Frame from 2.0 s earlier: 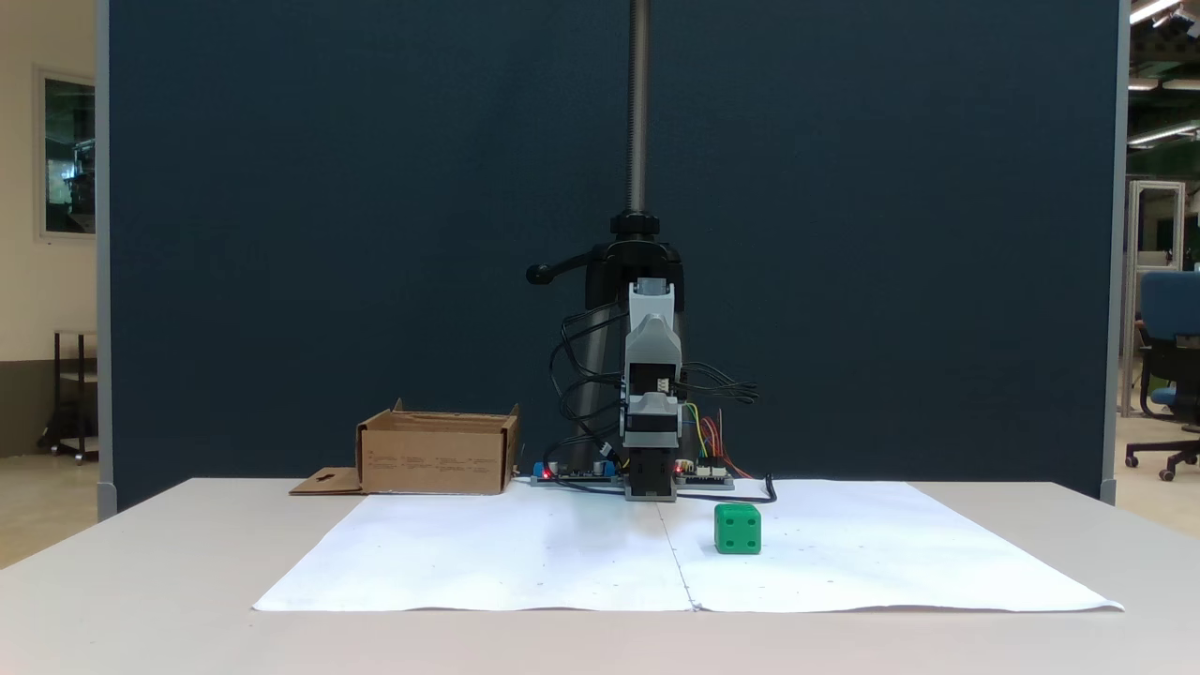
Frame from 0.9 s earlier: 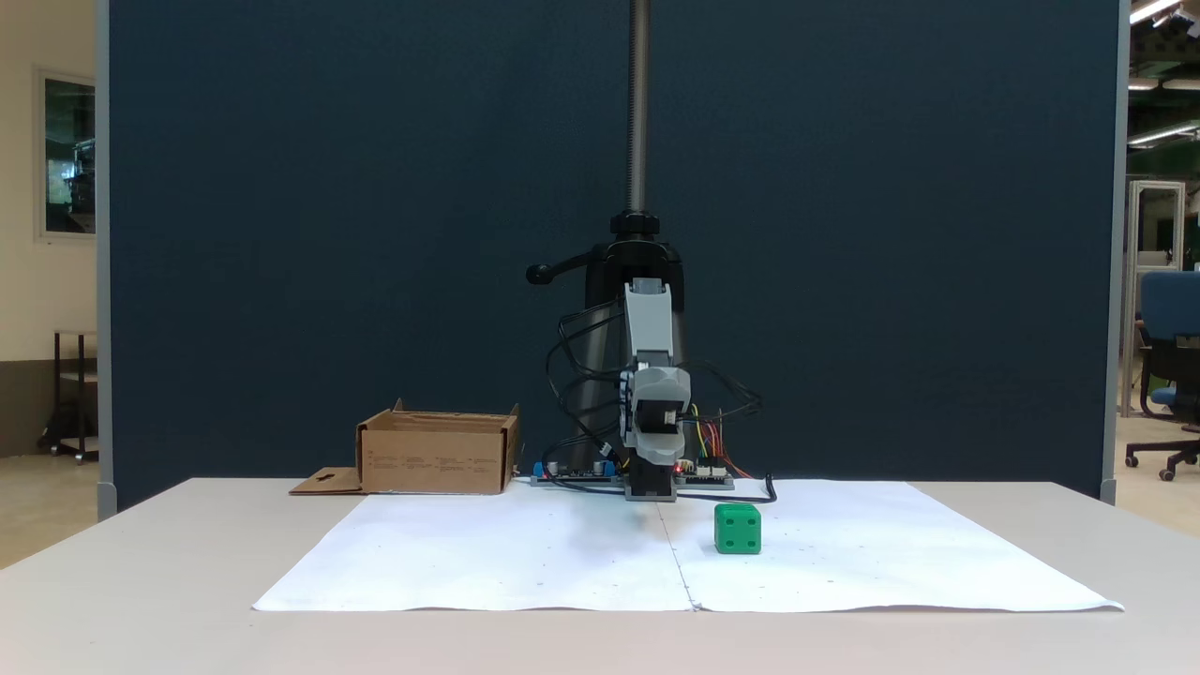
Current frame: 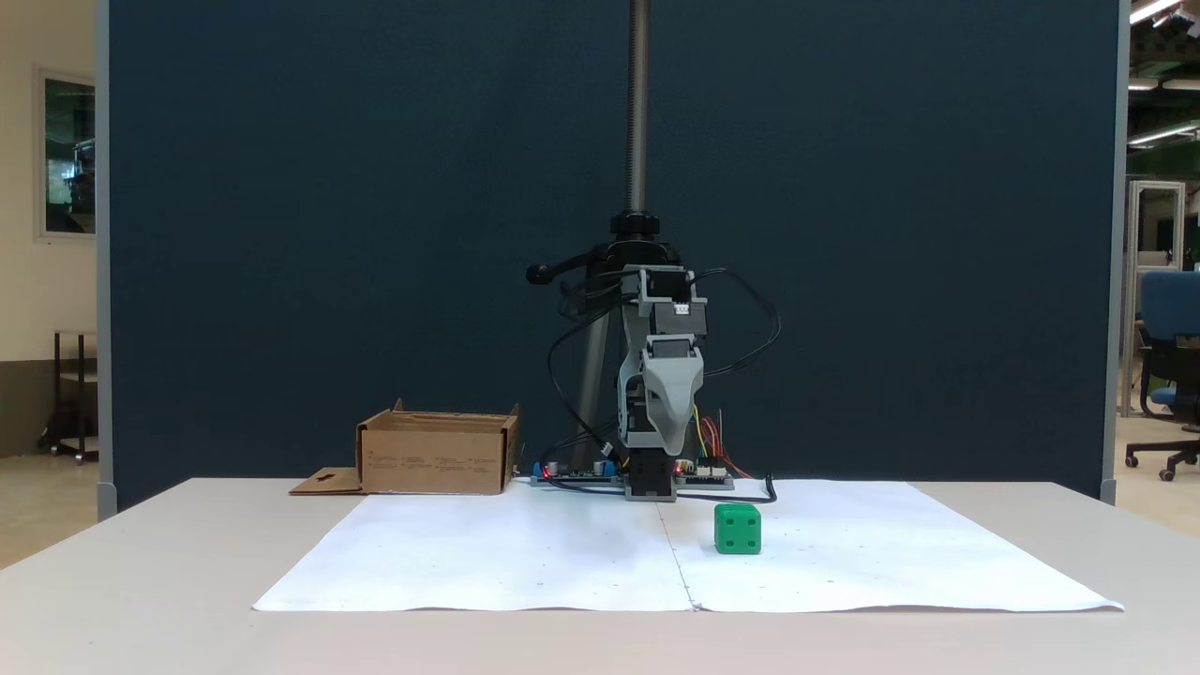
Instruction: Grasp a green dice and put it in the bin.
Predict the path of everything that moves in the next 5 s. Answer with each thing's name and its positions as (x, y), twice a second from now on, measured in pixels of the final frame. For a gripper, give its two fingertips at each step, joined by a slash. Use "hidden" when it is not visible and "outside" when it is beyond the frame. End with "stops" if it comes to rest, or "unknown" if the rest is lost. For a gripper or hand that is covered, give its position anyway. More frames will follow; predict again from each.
green dice: (737, 529) (737, 529) (737, 529) (737, 529) (737, 529) (737, 529) (737, 529) (737, 529) (737, 529) (737, 528) (706, 505)
gripper: (686, 427)/(683, 449) (714, 462)/(714, 462) (731, 503)/(729, 492) (732, 526)/(732, 510) (752, 533)/(748, 518) (754, 557)/(749, 538) (749, 565)/(747, 546) (749, 565)/(746, 547) stops

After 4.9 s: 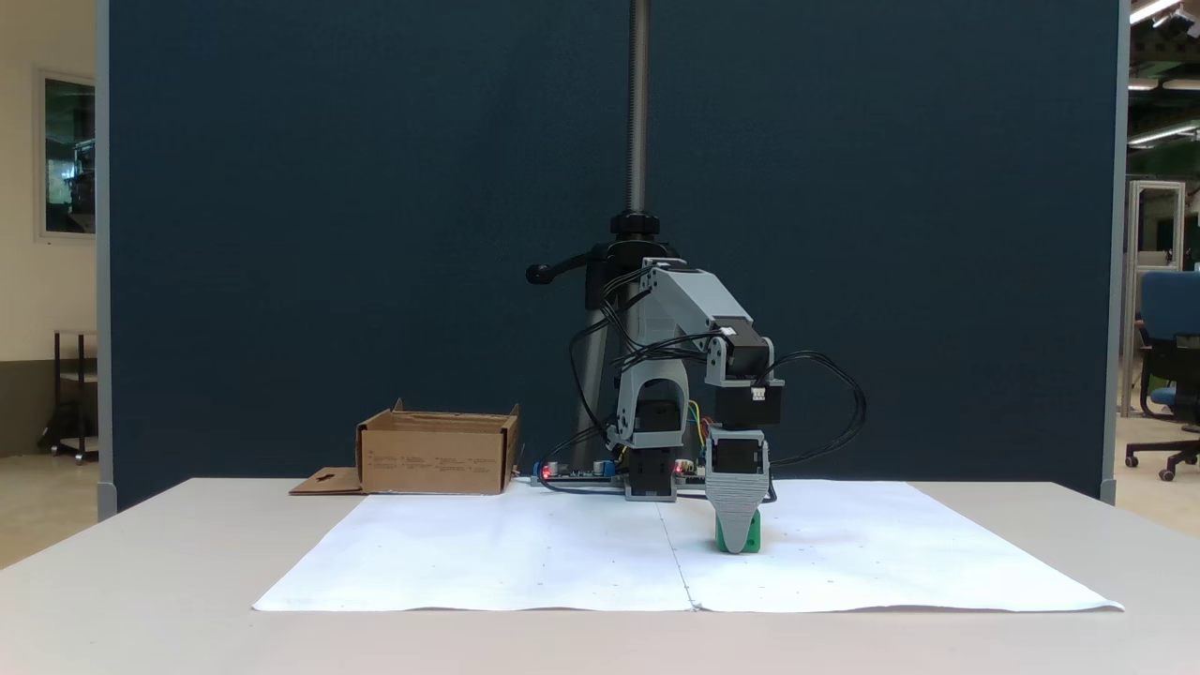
green dice: (739, 527) (577, 419) (449, 354) (409, 368) (427, 408) (439, 431) hidden hidden hidden hidden hidden
gripper: (742, 562)/(742, 552) (637, 483)/(654, 489) (385, 346)/(410, 367) (386, 362)/(408, 376) (421, 371)/(443, 381) (406, 377)/(453, 393) (381, 371)/(428, 391) (374, 322)/(419, 362) (565, 333)/(583, 377) (646, 406)/(649, 449) (656, 474)/(658, 513)

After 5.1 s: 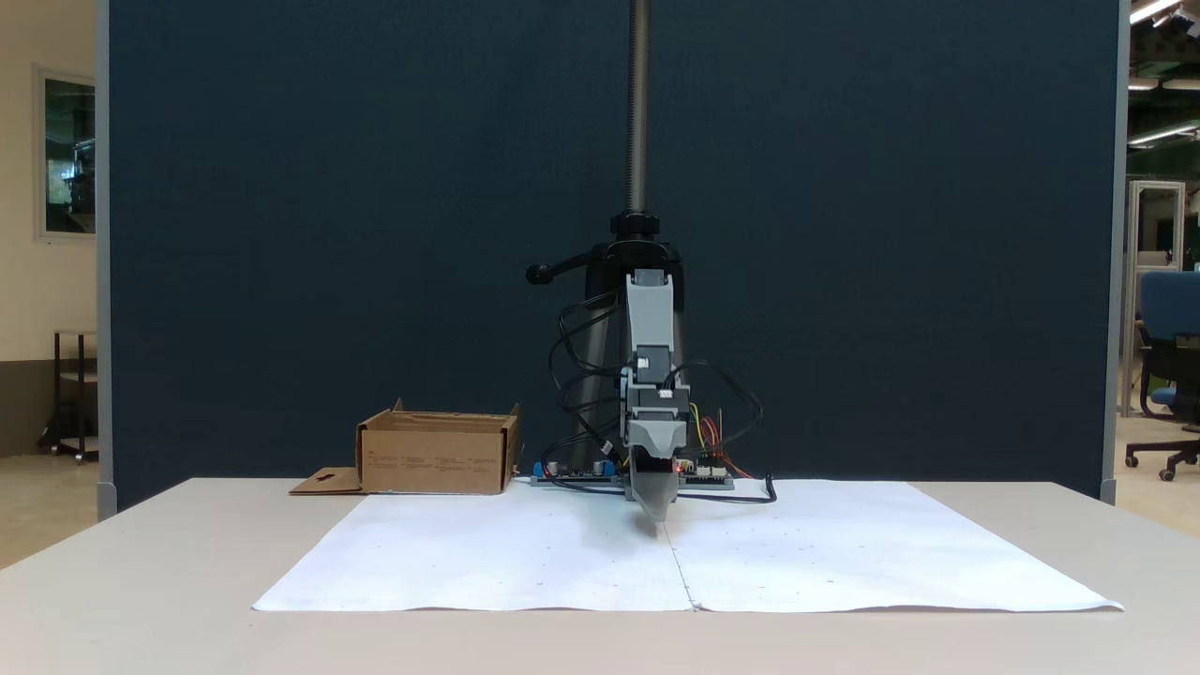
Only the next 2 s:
gripper: (662, 470)/(663, 512) (675, 398)/(676, 456) (668, 321)/(672, 381) stops

